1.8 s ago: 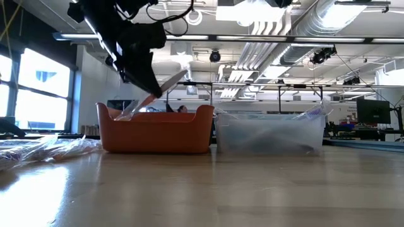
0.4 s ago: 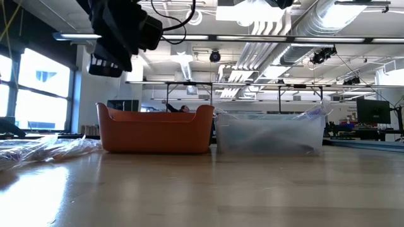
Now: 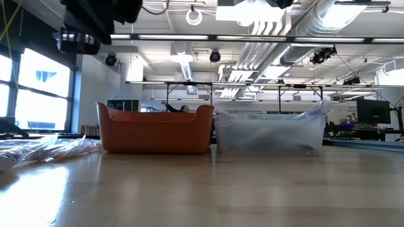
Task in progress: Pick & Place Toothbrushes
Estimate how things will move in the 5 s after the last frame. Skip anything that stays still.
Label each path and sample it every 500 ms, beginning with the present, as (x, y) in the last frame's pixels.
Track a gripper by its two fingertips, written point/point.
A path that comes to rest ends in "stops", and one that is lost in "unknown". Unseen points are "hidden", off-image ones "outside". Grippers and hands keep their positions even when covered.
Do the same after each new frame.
wrapped purple toothbrush: (16, 154) (16, 154) (16, 154) (16, 154) (16, 154) (16, 154) (19, 141) (25, 110) (35, 28) hidden hidden
robot's left gripper: (112, 44)/(115, 35) (65, 11)/(67, 8) outside outside outside outside outside outside (22, 12)/(23, 11) outside outside
robot's right gripper: outside outside outside outside (246, 7)/(246, 7) (245, 11)/(245, 11) (245, 11)/(245, 11) (245, 12)/(245, 12) (249, 3)/(249, 3) outside outside

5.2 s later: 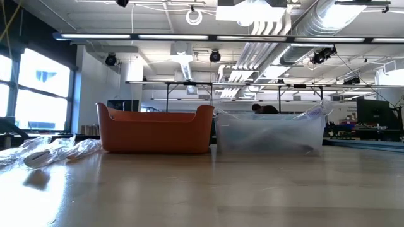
wrapped purple toothbrush: hidden hidden hidden hidden hidden hidden (197, 1) (225, 26) (261, 58) (262, 88) (262, 123)
robot's left gripper: outside outside outside outside outside outside outside outside (163, 6)/outside stops
robot's right gripper: outside outside outside outside outside outside outside outside (247, 49)/(247, 51) (252, 89)/(252, 90) (250, 88)/(252, 93)

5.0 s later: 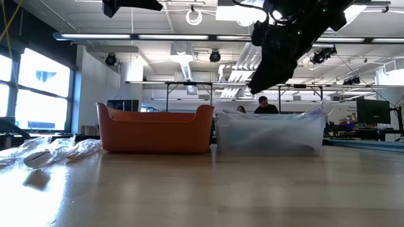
robot's left gripper: (163, 7)/outside (165, 0)/outside outside outside (59, 23)/(74, 11) (20, 69)/(39, 65) (22, 76)/(41, 72) (9, 101)/(44, 94) (8, 123)/(43, 117) (5, 151)/(40, 145) (8, 156)/(35, 153)
robot's right gripper: (250, 88)/(252, 93) outside/(234, 3) outside outside outside outside outside outside outside outside outside

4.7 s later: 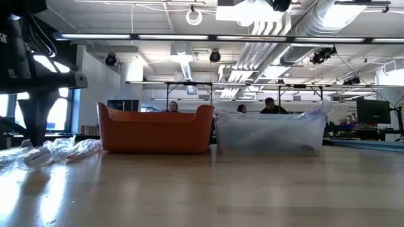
wrapped purple and grey toothbrush: (18, 153) (16, 153) (14, 151) (14, 137) (16, 110) hidden hidden (182, 1) (188, 8) stops
robot's left gripper: (5, 156)/(41, 151) (11, 156)/(27, 154) (18, 156)/(23, 155) (26, 138)/(30, 138) (39, 110)/(43, 109) (113, 17)/(114, 14) outside outside outside stops
robot's right gripper: outside outside outside outside outside outside outside outside outside/(212, 3) outside/(195, 7) outside/(191, 11)

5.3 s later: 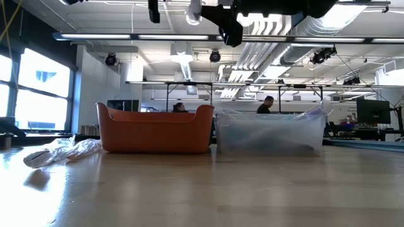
wrapped purple and grey toothbrush: (194, 5) (202, 8) (203, 13) (203, 17) (219, 43) (235, 70) (251, 96) (252, 109) (252, 120) stops
robot's left gripper: outside outside outside outside outside outside outside outside stops
robot's right gripper: outside/(191, 7) outside/(191, 4) outside outside/(192, 1) (211, 13)/(211, 14) (244, 76)/(244, 77) (253, 106)/(253, 106) (259, 112)/(255, 111) (250, 52)/(247, 59) outside outside

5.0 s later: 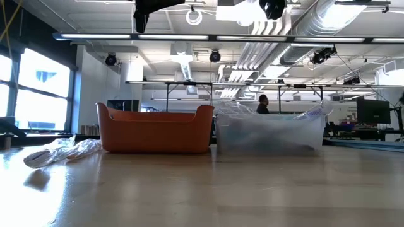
wrapped white toothbrush: (50, 153) (50, 153) (50, 153) (50, 153) (50, 153) (50, 153) (50, 153) (50, 153) (51, 153) (31, 142) (22, 98)
wrapped orange and white toothbrush: (83, 149) (83, 149) (83, 149) (83, 149) (83, 149) (83, 149) (83, 149) (83, 149) (83, 149) (108, 148) (109, 148)
robot's left gripper: outside outside outside (147, 13)/outside outside (48, 21)/(50, 21) (22, 78)/(49, 77) (36, 142)/(71, 143) (33, 164)/(65, 166) outside (20, 92)/(21, 92)
robot's right gripper: outside outside outside outside outside/(244, 2) (247, 11)/(246, 18) (248, 13)/(246, 20) (248, 14)/(246, 20) (248, 14)/(246, 20) (248, 14)/(246, 20) (249, 10)/(247, 17)

